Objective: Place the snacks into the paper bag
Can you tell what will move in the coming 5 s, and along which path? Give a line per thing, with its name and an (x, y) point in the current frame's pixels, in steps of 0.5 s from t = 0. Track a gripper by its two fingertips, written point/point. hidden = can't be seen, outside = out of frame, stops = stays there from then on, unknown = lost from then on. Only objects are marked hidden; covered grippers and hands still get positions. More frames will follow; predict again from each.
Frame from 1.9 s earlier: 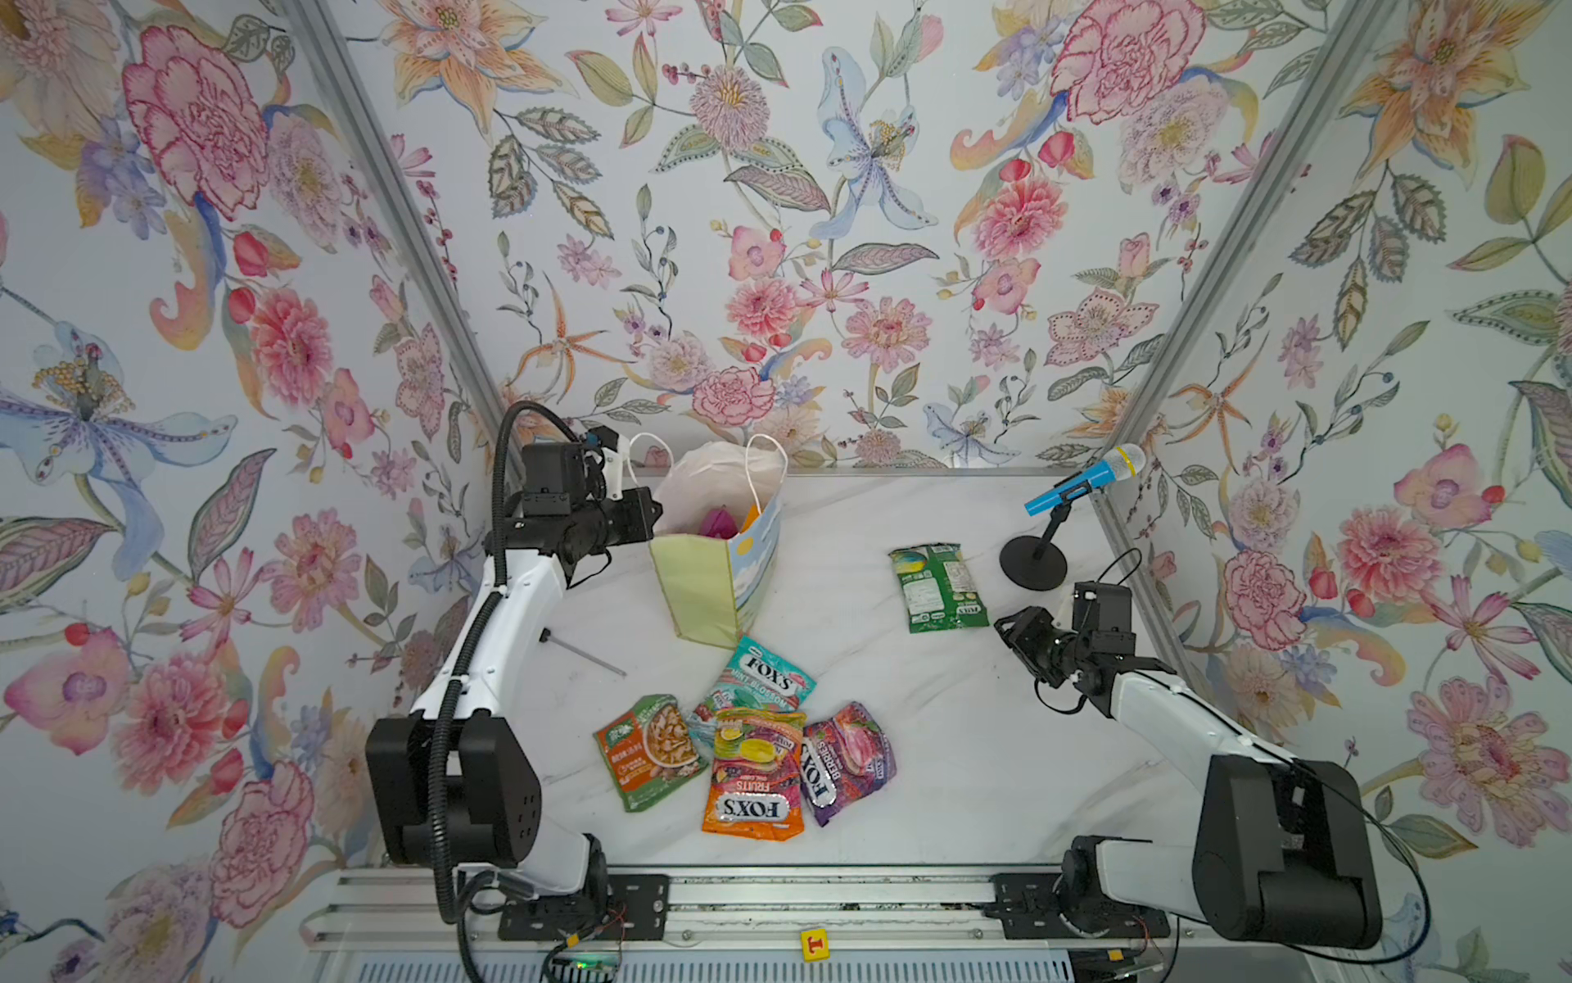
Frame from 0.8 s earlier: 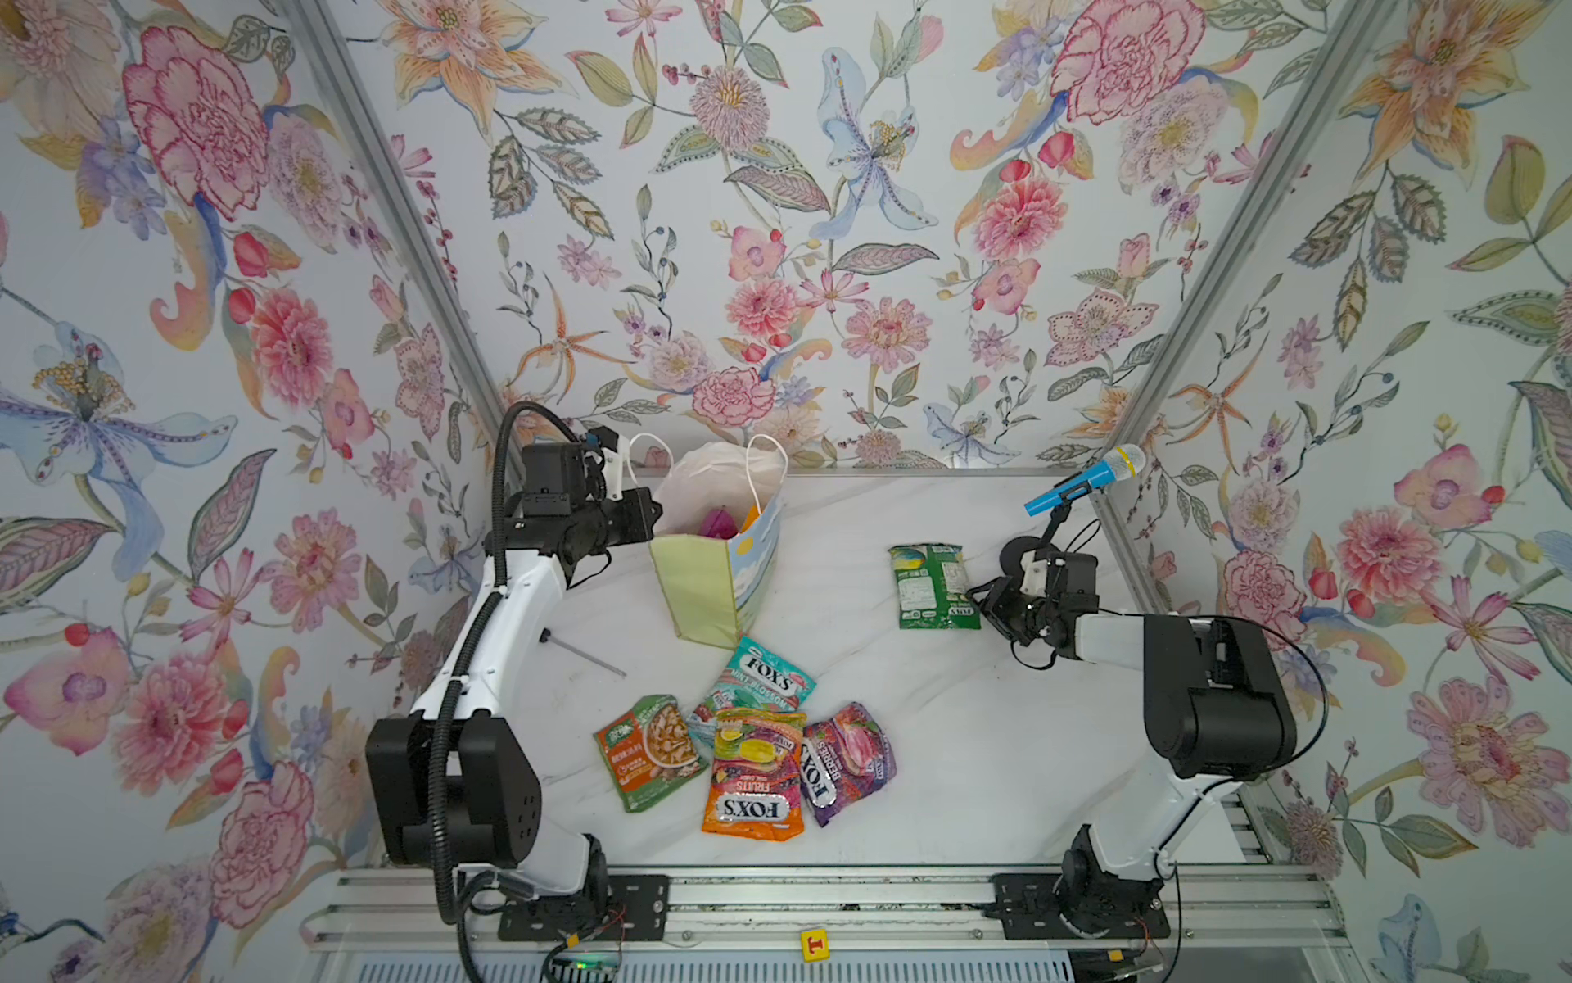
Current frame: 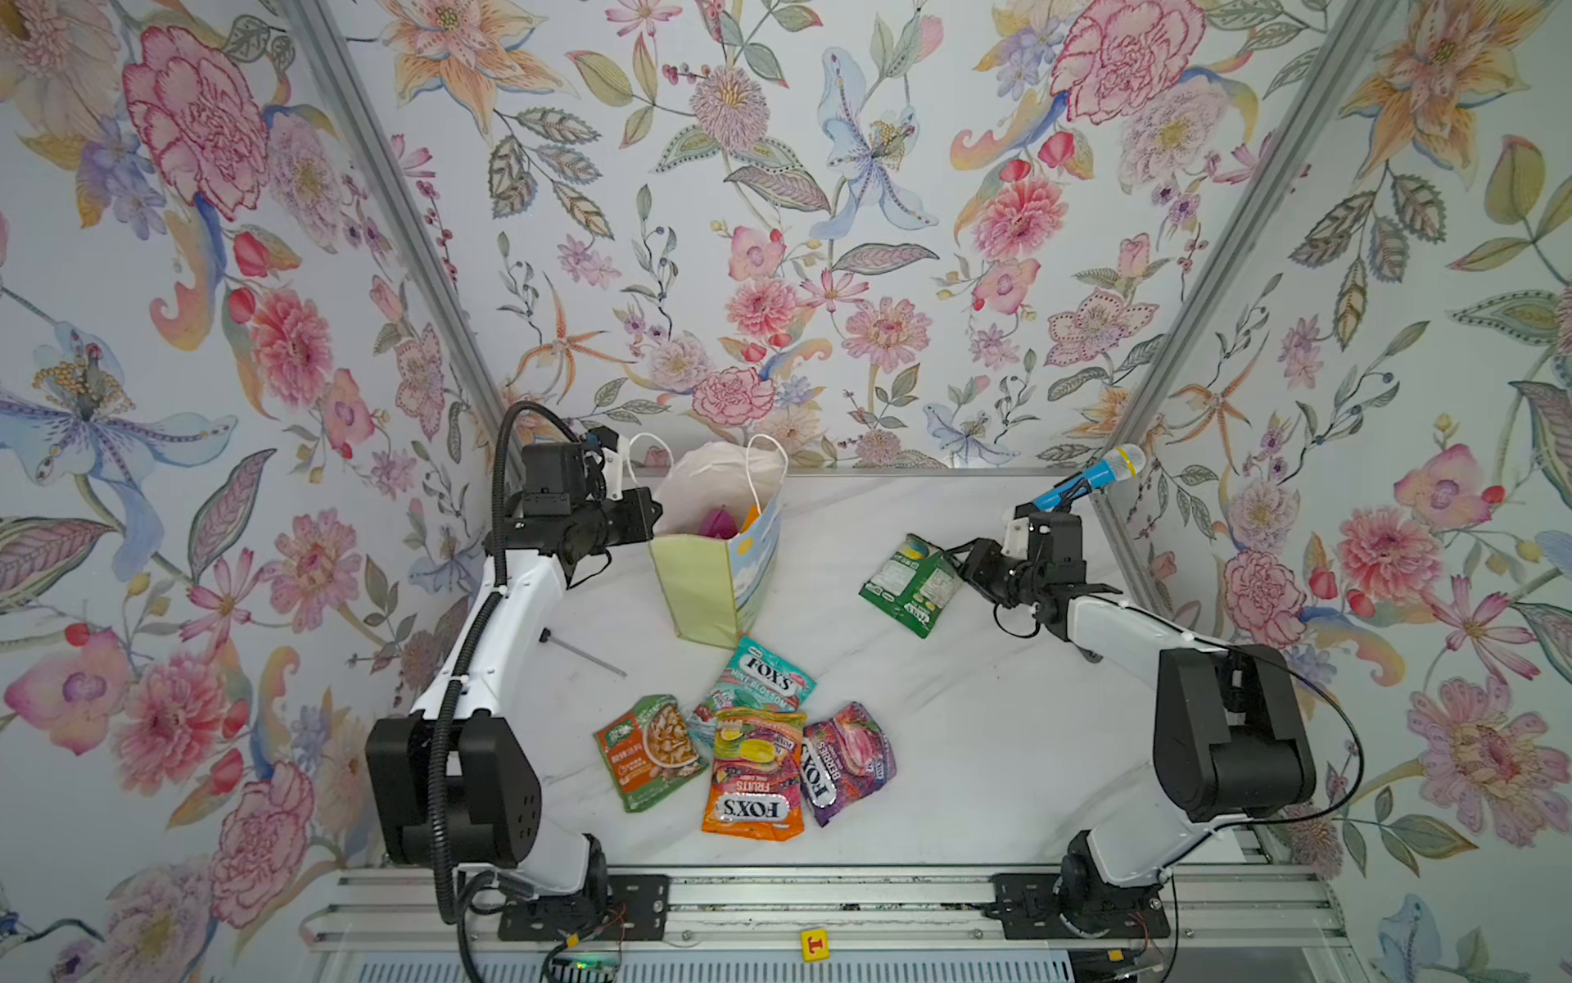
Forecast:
green Fox's candy packet: (914, 585) (914, 585) (909, 586) (882, 589) (847, 592) (847, 592) (847, 592) (847, 592) (846, 592) (847, 591) (883, 571)
robot's right gripper: (947, 556)/(962, 569) (954, 540)/(972, 549) (947, 548)/(966, 555) (907, 573)/(925, 578) (886, 590)/(905, 596) (894, 575)/(911, 582) (892, 587)/(907, 594) (889, 596)/(901, 603) (896, 600)/(897, 600) (897, 593)/(897, 593) (890, 525)/(891, 525)

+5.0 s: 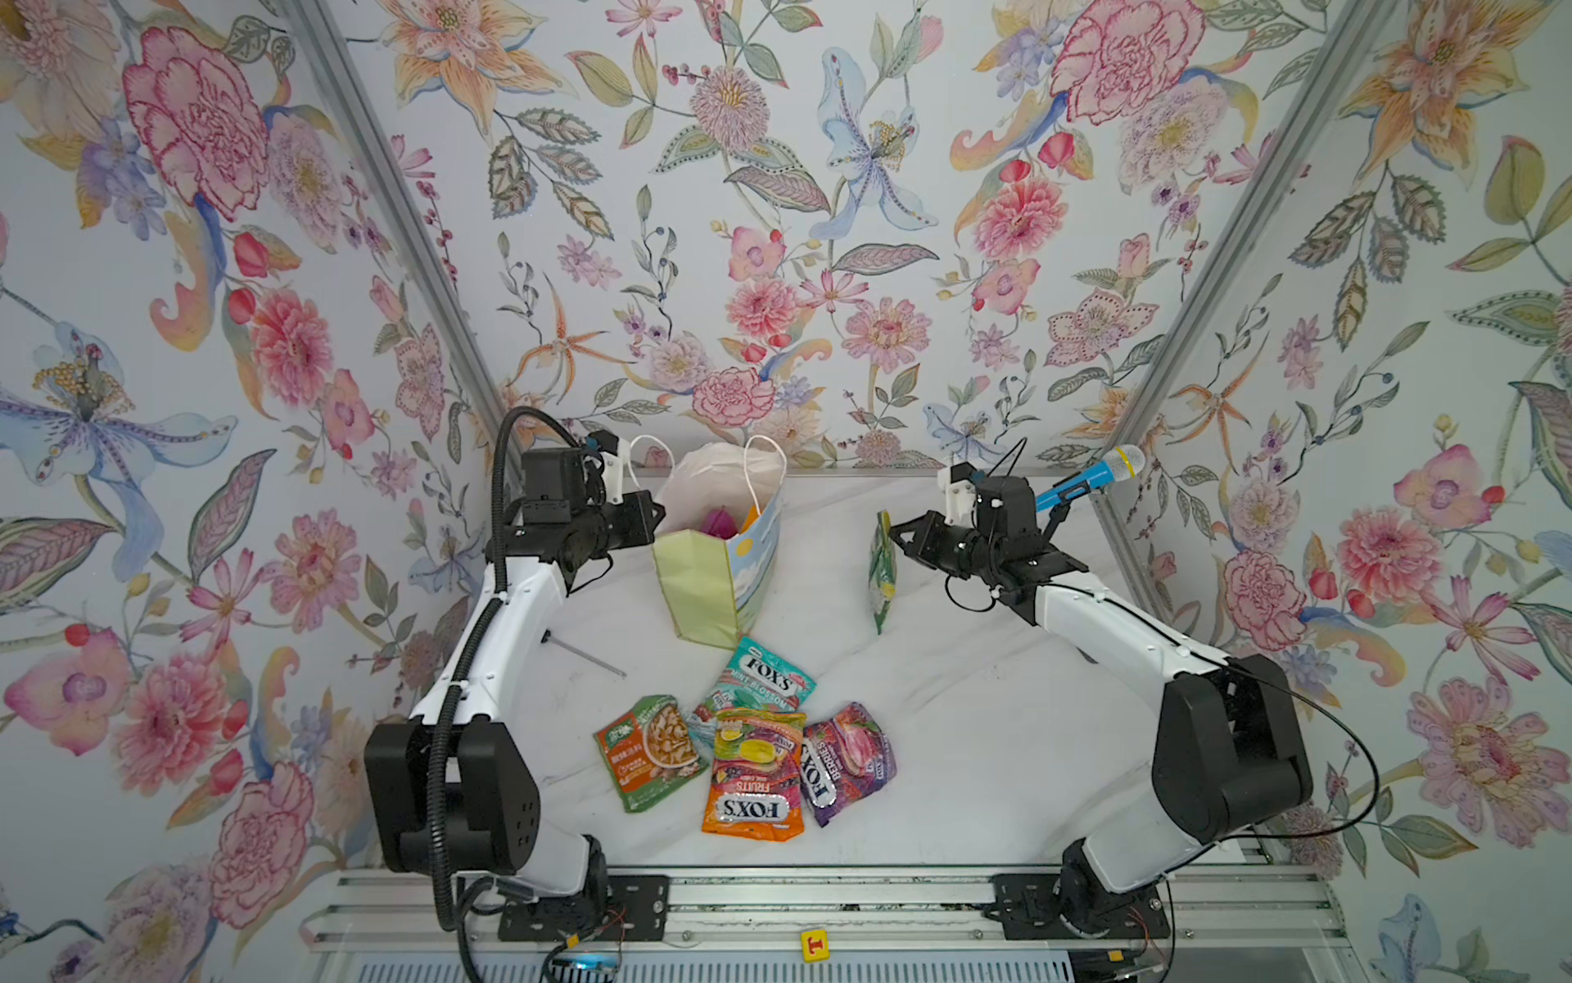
green Fox's candy packet: (882, 570) (905, 588) (911, 592) (911, 592) (911, 592) (911, 592) (897, 587) (888, 553) (855, 551) (859, 592) (862, 602)
robot's right gripper: (891, 532)/(891, 532) (896, 448)/(900, 449) (946, 553)/(962, 559) (956, 568)/(973, 574) (948, 566)/(964, 572) (946, 573)/(952, 576) (940, 566)/(940, 566) (902, 518)/(902, 518) (864, 379)/(865, 380) (829, 382)/(833, 383) (888, 610)/(906, 617)

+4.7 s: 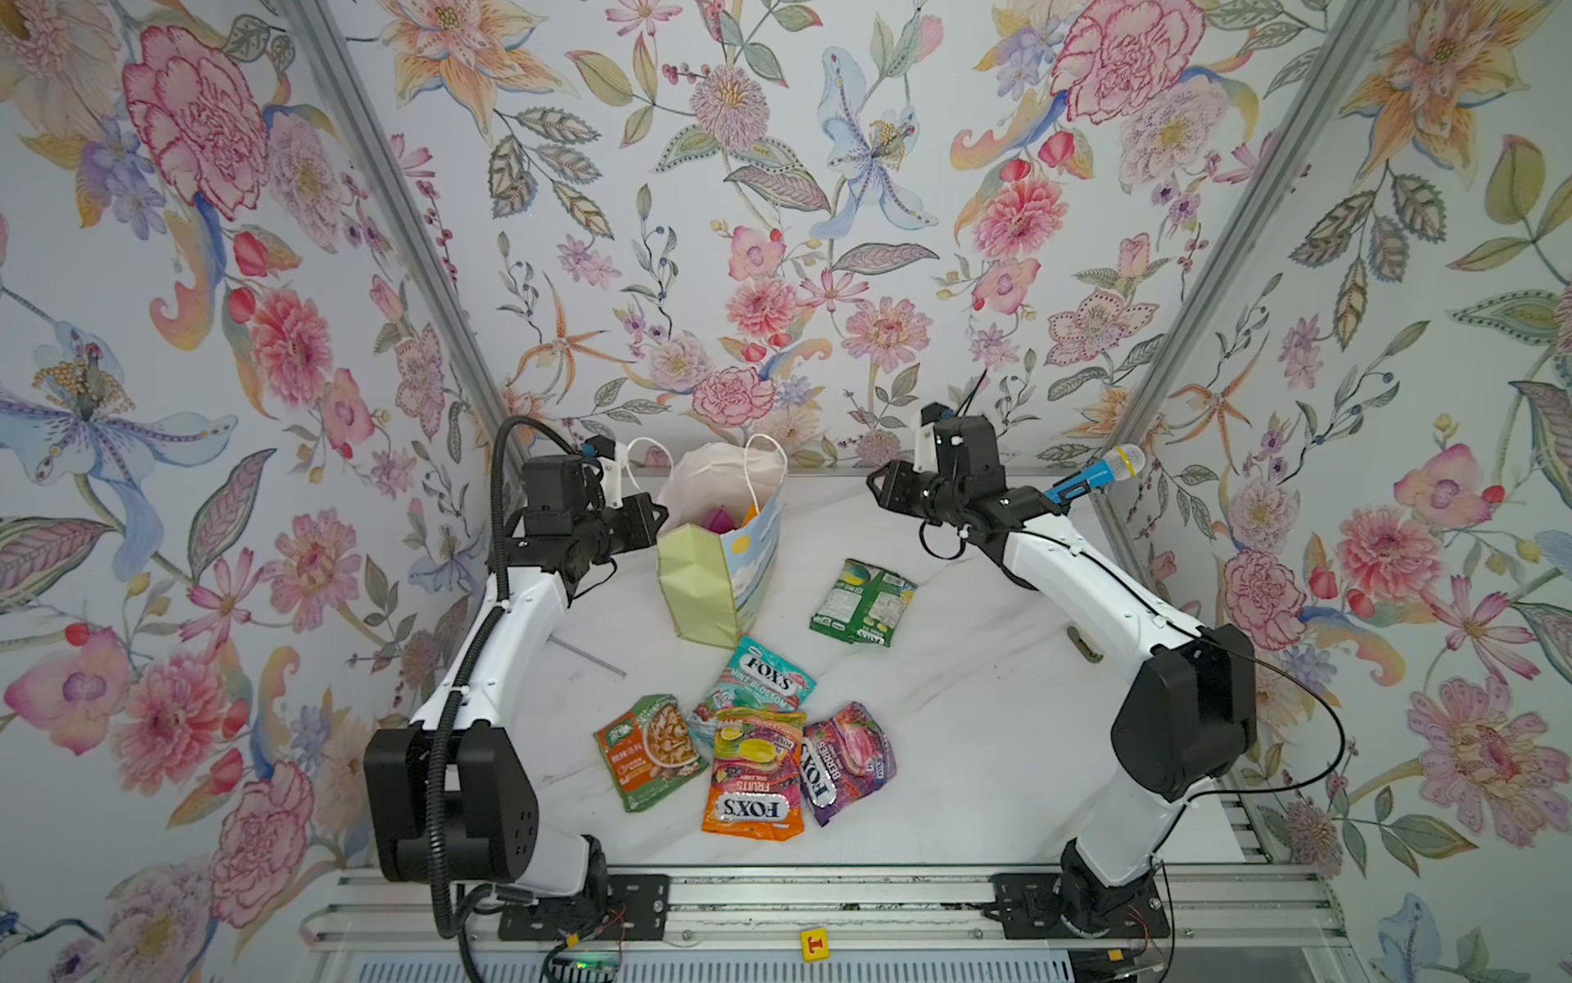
green Fox's candy packet: (862, 602) (862, 602) (862, 602) (860, 598) (855, 590) (859, 593) (854, 610) (838, 634) stops
robot's right gripper: (867, 481)/(883, 485) (885, 648)/(904, 658) (879, 637)/(896, 648) (870, 637)/(887, 648) (871, 632)/(872, 632) (873, 628)/(873, 628) (867, 581)/(867, 581) (859, 585)/(873, 588) (876, 658)/(893, 670) (868, 663)/(882, 677) (862, 661)/(874, 676)

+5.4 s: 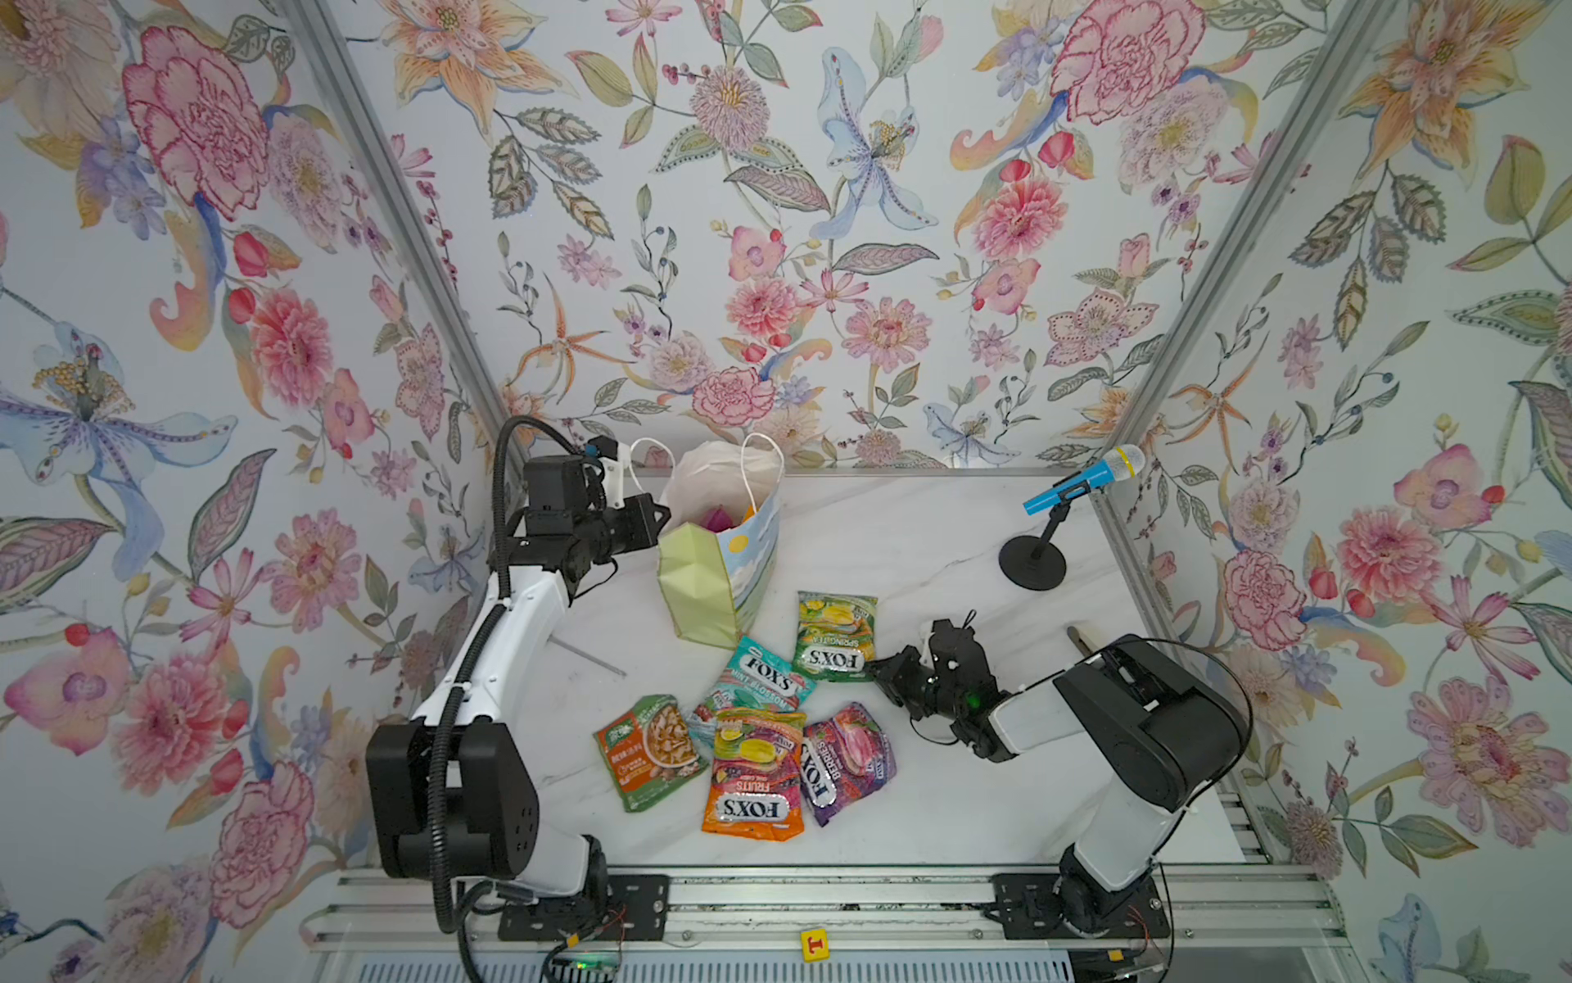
green Fox's candy packet: (835, 634) (858, 595) (847, 508) (816, 388) (739, 398) (722, 472) (715, 493) (707, 514) (744, 494) (739, 509) (739, 509)
robot's right gripper: (866, 668)/(867, 668) (868, 588)/(868, 588) (869, 481)/(869, 481) (833, 354)/(834, 354) (748, 365)/(749, 365) (729, 428)/(730, 428) (722, 457)/(722, 457) (724, 475)/(724, 475) (755, 461)/(758, 464) (769, 436)/(781, 449) (841, 535)/(863, 542)

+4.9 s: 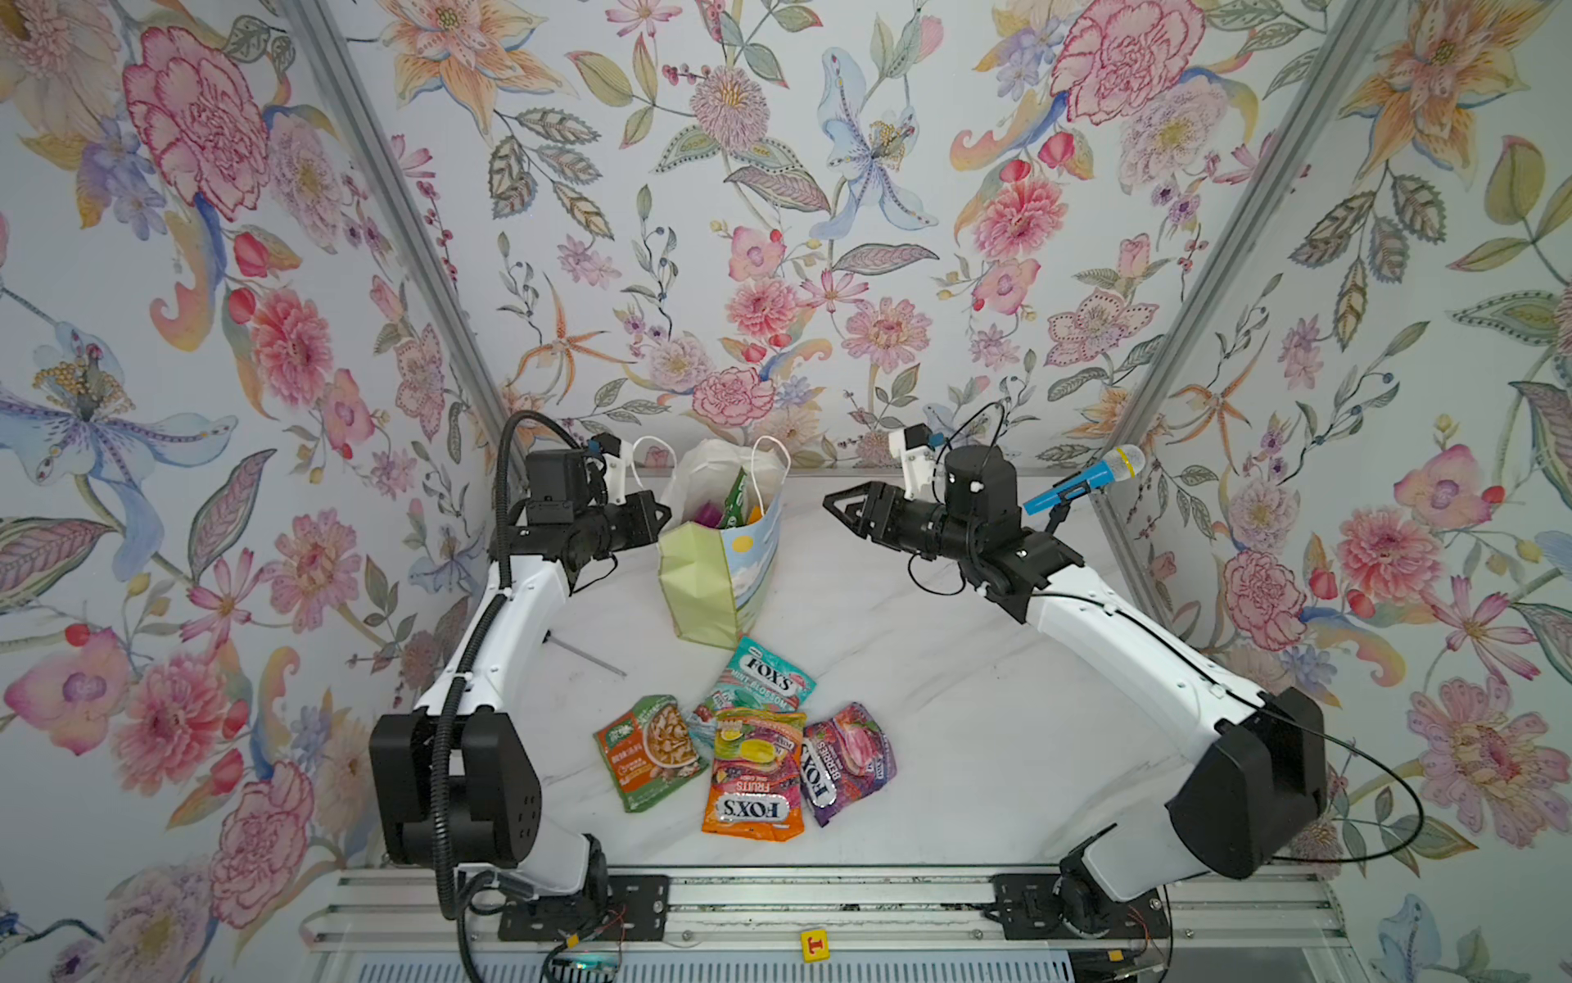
purple Fox's candy packet: (845, 759) (845, 759) (845, 759) (849, 752) (866, 656) (824, 496) (749, 415) (748, 438) (749, 459) (753, 474) (754, 479)
robot's right gripper: (826, 502)/(845, 511) (871, 667)/(897, 673) (862, 726)/(889, 732) (875, 732)/(875, 732) (893, 628)/(893, 628) (864, 466)/(865, 467) (756, 384)/(757, 384) (727, 423)/(728, 423) (761, 438)/(762, 438) (761, 446)/(762, 446) (768, 448)/(769, 448)

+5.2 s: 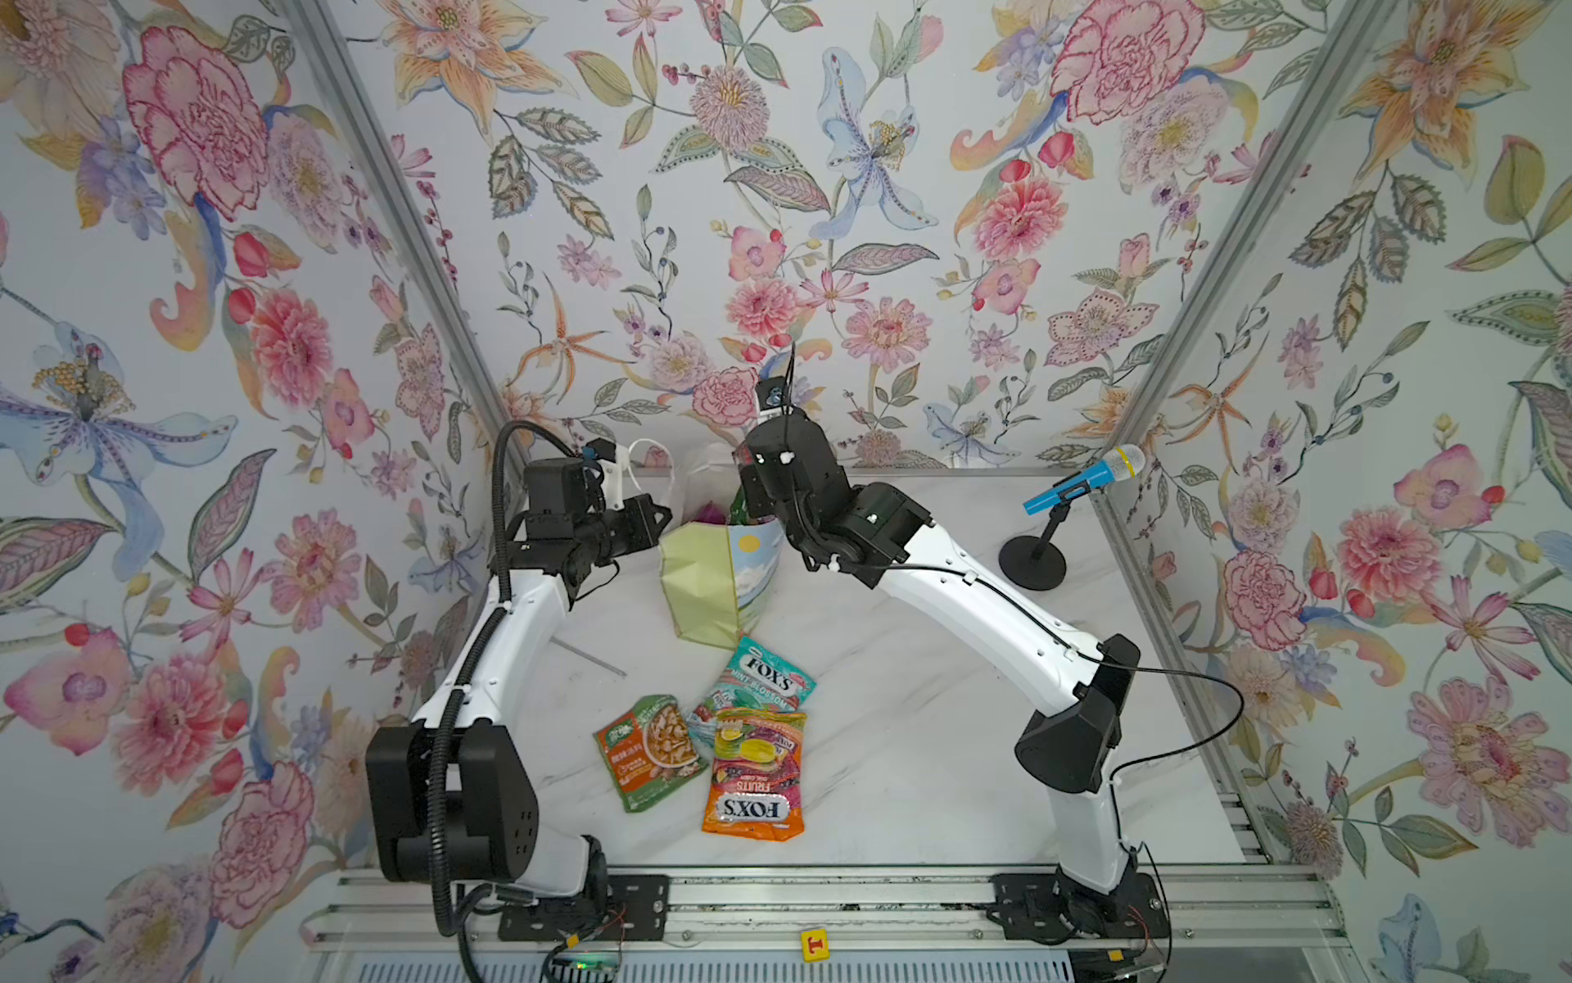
purple Fox's candy packet: (754, 479) hidden hidden hidden (739, 509) (739, 509) hidden (730, 514) stops
robot's right gripper: (771, 450)/(771, 450) (761, 463)/(761, 463) (760, 463)/(760, 463) (764, 462)/(765, 462) (746, 437)/(781, 432) (796, 471)/(827, 469) (705, 494)/(730, 487) (707, 516)/(729, 510) (707, 502)/(727, 499) (698, 494)/(721, 492) (776, 529)/(801, 524)

